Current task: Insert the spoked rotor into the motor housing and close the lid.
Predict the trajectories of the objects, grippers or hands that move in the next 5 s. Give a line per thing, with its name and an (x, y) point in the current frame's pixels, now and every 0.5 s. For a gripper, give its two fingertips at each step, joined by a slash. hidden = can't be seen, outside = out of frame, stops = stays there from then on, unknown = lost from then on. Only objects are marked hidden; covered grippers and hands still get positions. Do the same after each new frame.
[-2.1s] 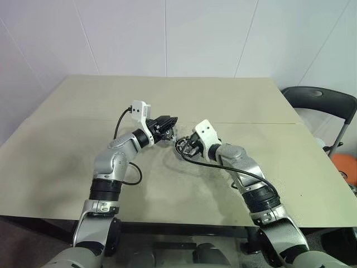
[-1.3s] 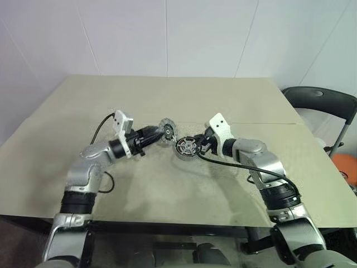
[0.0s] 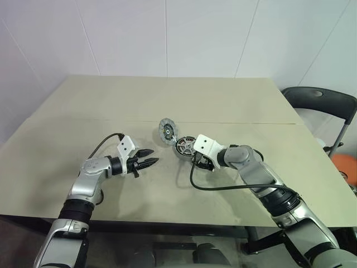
grey motor housing: (187, 149) (195, 148) (195, 148) (195, 148) (195, 147) (197, 146) (198, 145) (199, 146) (188, 152) (186, 154) (185, 155)
round grey hinged lid: (168, 131) (193, 122) (192, 122) (192, 122) (195, 122) (205, 120) (208, 121) (219, 126) (207, 132) stops
spoked rotor: (187, 146) (195, 146) (195, 146) (195, 146) (195, 145) (197, 143) (198, 143) (199, 144) (188, 150) (186, 152) (185, 152)
right gripper: (187, 158)/(198, 141) (186, 153)/(200, 139) (187, 155)/(199, 140) (189, 158)/(200, 141) (194, 160)/(207, 142) (190, 153)/(205, 139) (191, 152)/(205, 138) (190, 153)/(205, 139) (179, 157)/(191, 143) (177, 158)/(188, 145) (184, 162)/(194, 147)

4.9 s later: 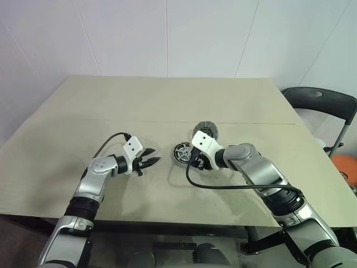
grey motor housing: (185, 155) (186, 155) (187, 154) (192, 155) (189, 162) (188, 165) stops
round grey hinged lid: (205, 133) (208, 135) (213, 138) (224, 154) (220, 156) (218, 157) (217, 156) (213, 156) (203, 154) (187, 164) (188, 165)
spoked rotor: (185, 152) (186, 152) (187, 151) (192, 153) (189, 160) (188, 162) (189, 162) (188, 162) (188, 162) hidden hidden
left gripper: (156, 150)/(161, 157) (155, 151)/(160, 159) (156, 151)/(161, 159) (156, 152)/(161, 160) (158, 153)/(162, 162) (159, 154)/(163, 163) stops
right gripper: (185, 162)/(194, 147) (184, 162)/(193, 147) (183, 160)/(195, 146) (185, 163)/(196, 148) (186, 175)/(193, 156) (174, 149)/(181, 134) (211, 129)/(220, 119) (226, 139)/(235, 132) (206, 153)/(209, 152) (187, 161)/(190, 159) (183, 173)/(193, 156)

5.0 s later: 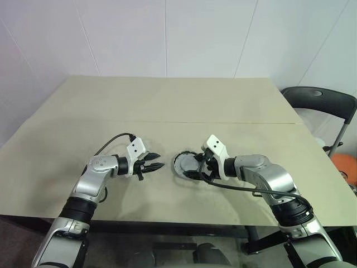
grey motor housing: (187, 165) (188, 165) (186, 163) (187, 163) (190, 162) (192, 161) (193, 162) (194, 162) (195, 162) stops
round grey hinged lid: (188, 165) (189, 165) (186, 160) (188, 161) (190, 158) (192, 155) (193, 158) (194, 160) (196, 160) stops
left gripper: (161, 156)/(165, 164) (161, 154)/(166, 162) (162, 154)/(166, 162) (162, 154)/(166, 163) (162, 154)/(166, 163) (162, 155)/(166, 164) (162, 155)/(166, 164) (162, 155)/(166, 164) (168, 152)/(173, 161) (175, 151)/(179, 160) (176, 150)/(180, 159)
right gripper: (183, 173)/(193, 156) (179, 170)/(189, 155) (177, 161)/(187, 148) (178, 161)/(189, 149) (180, 158)/(191, 146) (182, 155)/(194, 144) (183, 158)/(194, 146) (185, 161)/(195, 148) (186, 162)/(196, 148) (185, 161)/(196, 147) (188, 162)/(199, 148)

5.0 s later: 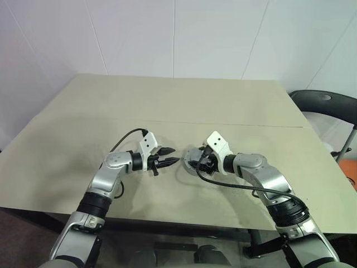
left gripper: (176, 150)/(180, 159) (176, 150)/(180, 159) (178, 149)/(182, 158) (187, 148)/(191, 156) (196, 149)/(200, 158) (197, 151)/(201, 160) (197, 150)/(201, 159) (198, 148)/(202, 157) (199, 148)/(203, 158) (196, 149)/(200, 158) (194, 150)/(197, 159)
right gripper: (188, 162)/(199, 148) (190, 163)/(200, 149) (190, 165)/(200, 151) (191, 166)/(201, 152) (189, 164)/(199, 151) (189, 166)/(199, 152) (188, 165)/(199, 151) (187, 164)/(199, 151) (190, 165)/(200, 154) (196, 167)/(202, 162) (201, 168)/(204, 170)

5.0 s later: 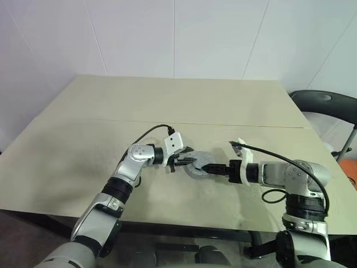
grey motor housing: (199, 165) (186, 161) (186, 160) (184, 159) (182, 158) (183, 149) (185, 137) (184, 134) (185, 128) (187, 124) (187, 122)
round grey hinged lid: (199, 163) (186, 159) (186, 158) (185, 157) (182, 155) (183, 146) (185, 135) (184, 131) (185, 125) (187, 121) (187, 120)
left gripper: (194, 150)/(197, 159) (193, 147)/(195, 159) (173, 145)/(176, 154) (172, 144)/(175, 153) (170, 143)/(174, 151) (170, 138)/(175, 140) (171, 131)/(177, 126) (176, 136)/(183, 128) (178, 132)/(183, 121) (178, 127)/(182, 116) (178, 126)/(182, 115)
right gripper: (201, 168)/(204, 170) (182, 159)/(186, 162) (197, 162)/(200, 164) (190, 158)/(194, 162) (184, 153)/(189, 160) (185, 144)/(189, 152) (187, 132)/(190, 142) (187, 129)/(189, 139) (188, 124)/(190, 134) (189, 119)/(191, 130) (186, 119)/(190, 131)

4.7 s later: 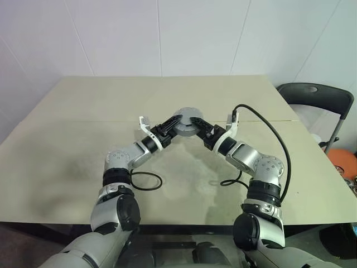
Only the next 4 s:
grey motor housing: (187, 123) (187, 122) (174, 119) (151, 120) (139, 126) (127, 133) (119, 137) (123, 135) (127, 135)
round grey hinged lid: (187, 120) (187, 119) (174, 117) (151, 117) (139, 124) (127, 131) (119, 135) (123, 134) (127, 133)
left gripper: (178, 126)/(182, 116) (178, 125)/(181, 115) (167, 124)/(168, 113) (146, 125)/(146, 114) (136, 130)/(135, 119) (126, 136)/(124, 125) (121, 138)/(122, 132) (137, 126)/(147, 130) (148, 119)/(163, 130)
right gripper: (190, 118)/(192, 129) (183, 119)/(188, 132) (181, 120)/(187, 133) (181, 121)/(186, 132) (180, 124)/(186, 134) (179, 128)/(186, 137) (183, 130)/(191, 137) (193, 128)/(205, 126) (200, 128)/(215, 121)

